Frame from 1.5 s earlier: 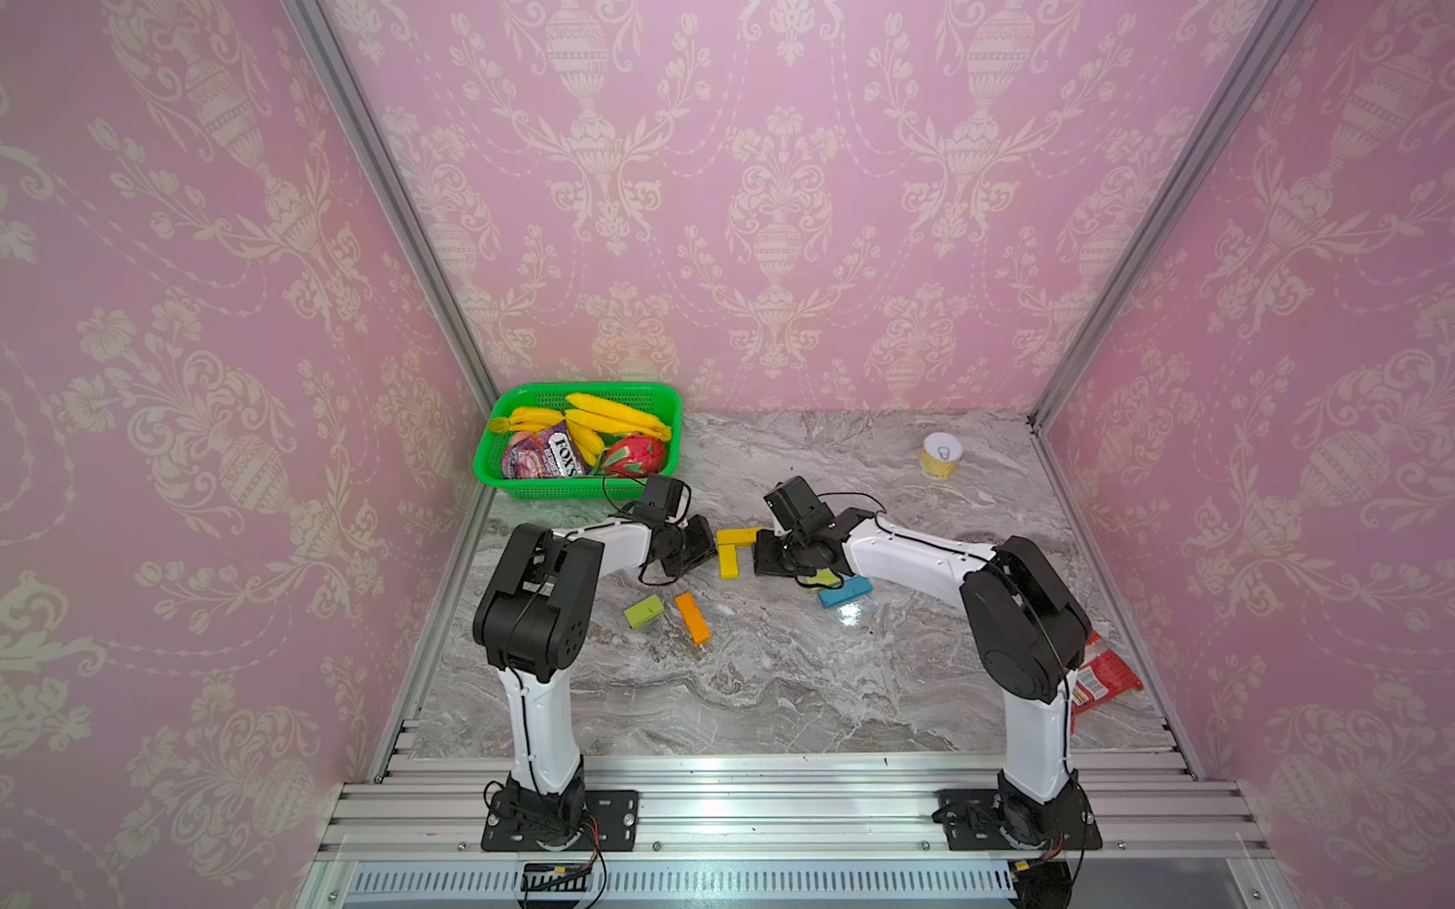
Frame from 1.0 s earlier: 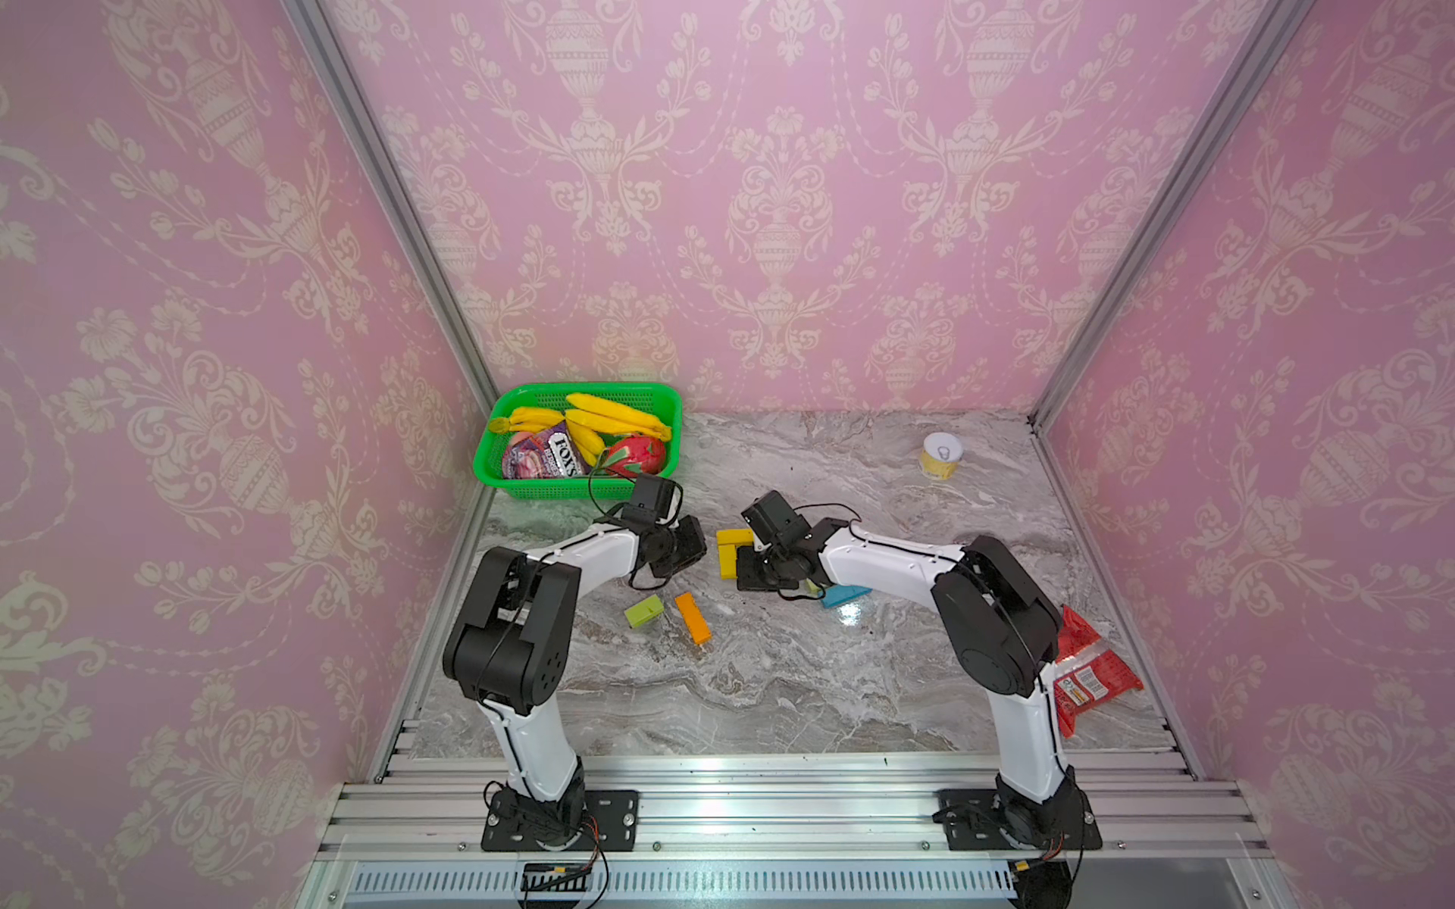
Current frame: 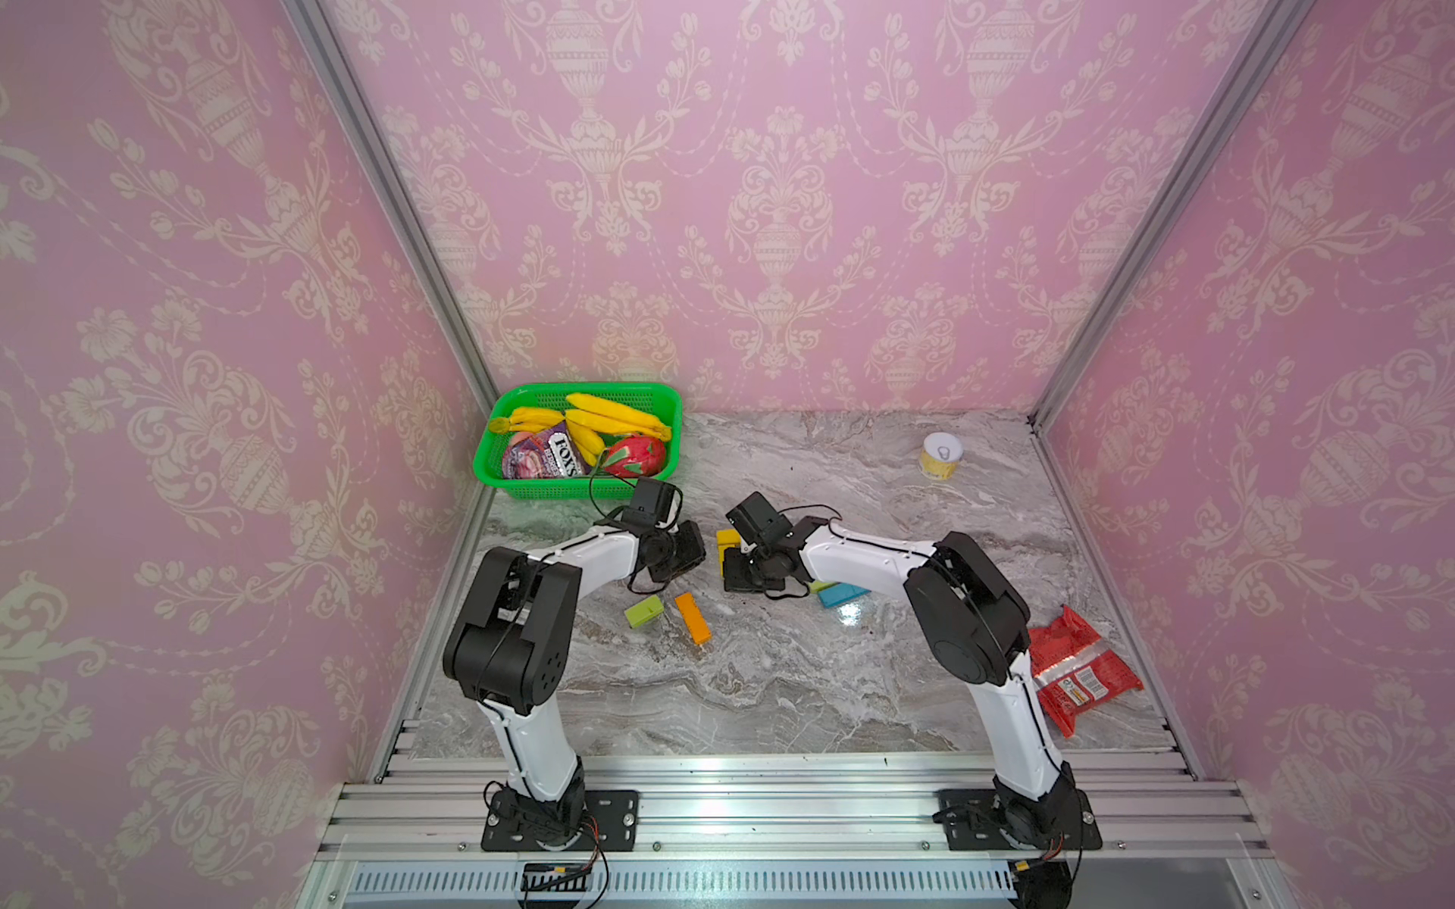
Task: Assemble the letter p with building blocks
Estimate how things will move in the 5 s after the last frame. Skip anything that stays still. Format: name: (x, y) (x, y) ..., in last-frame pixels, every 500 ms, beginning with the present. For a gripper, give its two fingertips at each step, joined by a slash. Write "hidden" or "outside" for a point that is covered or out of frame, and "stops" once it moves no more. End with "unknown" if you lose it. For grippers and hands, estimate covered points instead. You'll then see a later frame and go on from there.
left gripper: (702, 554)/(700, 561) (702, 554)/(700, 561) (702, 554)/(700, 561) (690, 549)/(690, 557) (626, 519)/(637, 534) (567, 511)/(586, 526) (542, 515)/(563, 529) (540, 517)/(563, 531) (544, 519)/(567, 533) (552, 523)/(575, 537) (587, 521)/(608, 536)
right gripper: (725, 586)/(725, 577) (723, 588)/(723, 579) (720, 590)/(720, 580) (711, 592)/(714, 585) (676, 596)/(693, 602) (651, 625)/(679, 634) (635, 639)/(667, 646) (630, 635)/(662, 642) (637, 627)/(666, 635) (645, 621)/(673, 630) (656, 618)/(685, 627)

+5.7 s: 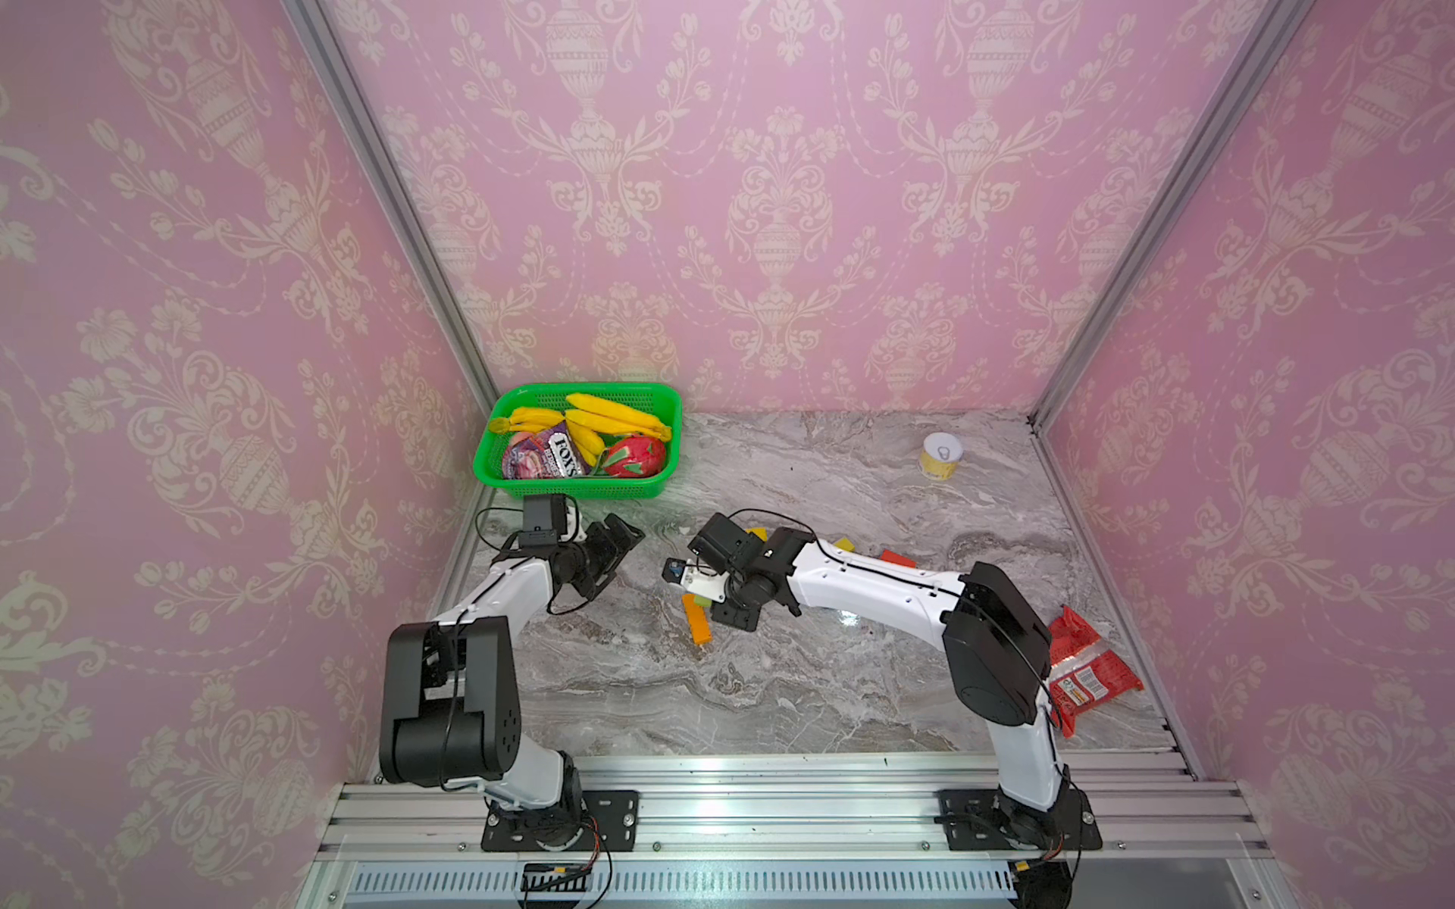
left gripper: (623, 516)/(646, 536) (644, 513)/(667, 533) (655, 510)/(678, 532) (672, 526)/(691, 545) (724, 578)/(723, 589) (740, 592)/(735, 601) (745, 591)/(740, 599) stops
right gripper: (714, 620)/(746, 629) (741, 617)/(772, 628) (759, 613)/(790, 624) (772, 604)/(791, 614) (780, 623)/(782, 617) (784, 624)/(782, 614) (779, 614)/(777, 606) (780, 603)/(778, 597) stops

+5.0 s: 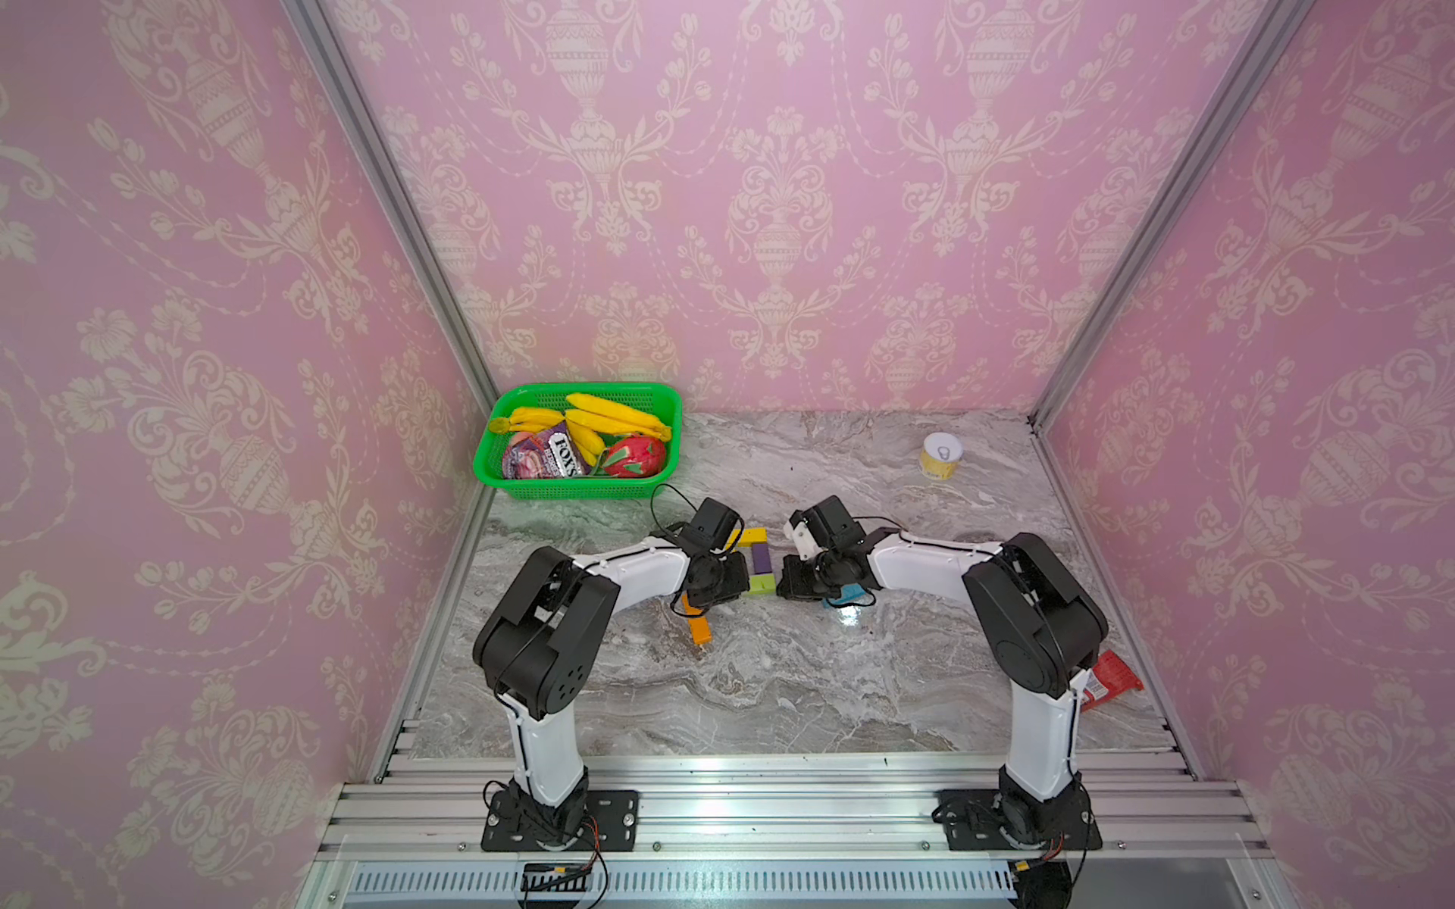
left gripper: (748, 584)/(746, 591) (748, 584)/(746, 591) (748, 582)/(746, 591) (748, 582)/(746, 589) (746, 582)/(743, 589) (746, 580)/(743, 587) (746, 582)/(743, 589) (746, 584)/(743, 591) (748, 586)/(746, 593) (719, 594)/(717, 603) (675, 606)/(674, 617)
right gripper: (778, 595)/(778, 589) (778, 595)/(778, 589) (778, 595)/(778, 589) (778, 595)/(775, 589) (775, 595)/(773, 589) (779, 601)/(777, 594) (782, 602)/(780, 595) (782, 602)/(780, 595) (782, 602)/(780, 595) (755, 608)/(758, 606) (714, 617)/(727, 623)

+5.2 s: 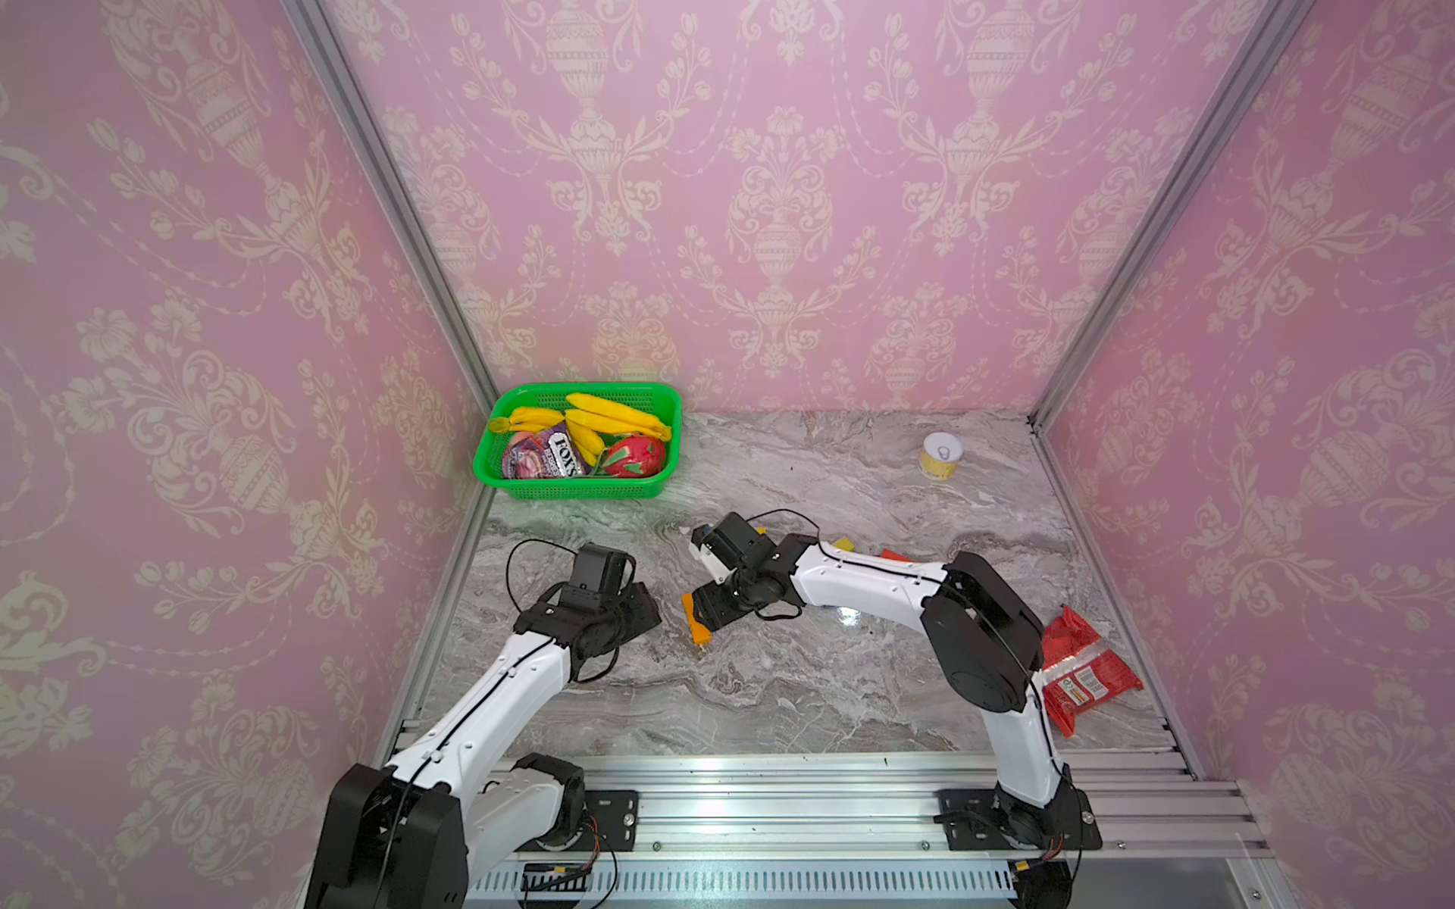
long orange block: (696, 618) (699, 617) (711, 613) (716, 611) (725, 610) (730, 609) stops
left gripper: (657, 611)/(657, 623) (626, 576)/(633, 589) (617, 552)/(625, 566) (627, 554)/(636, 567) (650, 558)/(657, 572) (673, 570)/(678, 583) (697, 593)/(698, 604) (717, 610)/(715, 619) stops
right gripper: (698, 620)/(714, 629) (687, 624)/(706, 628) (697, 630)/(722, 623) (703, 631)/(730, 623) (711, 630)/(740, 623) (725, 630)/(749, 623) (747, 632)/(756, 624) (762, 633)/(759, 624) (753, 630)/(750, 621) (748, 626)/(746, 617) (748, 619)/(747, 610)

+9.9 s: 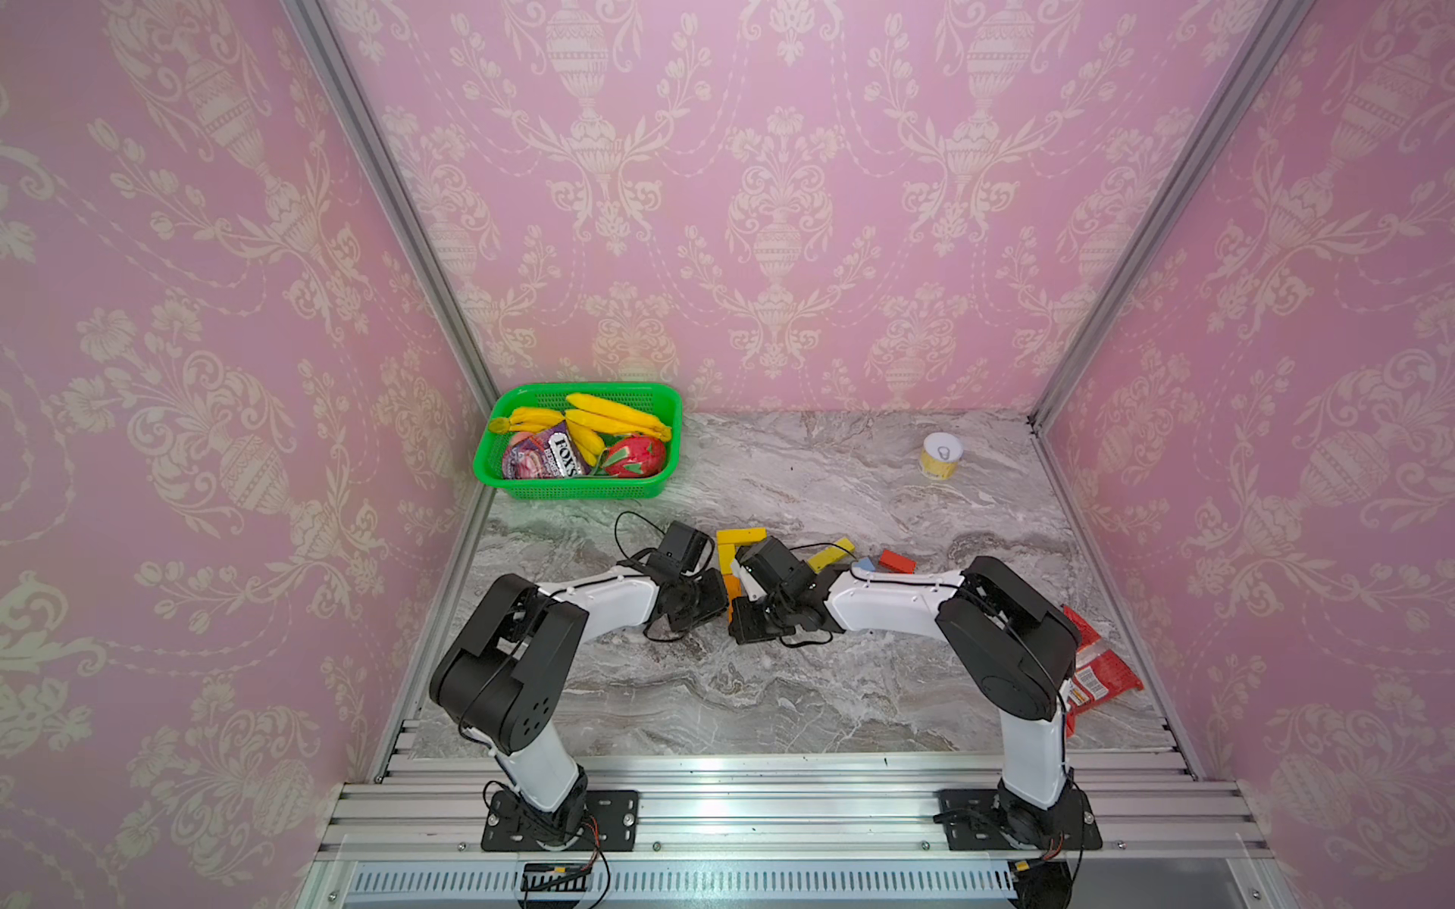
left gripper: (727, 602)/(725, 611) (714, 593)/(712, 602) (707, 593)/(705, 602) (708, 592)/(706, 601) stops
right gripper: (732, 639)/(730, 629) (732, 639)/(730, 629) (746, 629)/(741, 618) (779, 603)/(777, 593) (786, 605)/(784, 596) (785, 599)/(782, 590) (783, 596)/(780, 587) (778, 592)/(776, 583) (776, 585)/(773, 576) (779, 586)/(777, 577) (782, 575)/(779, 564)

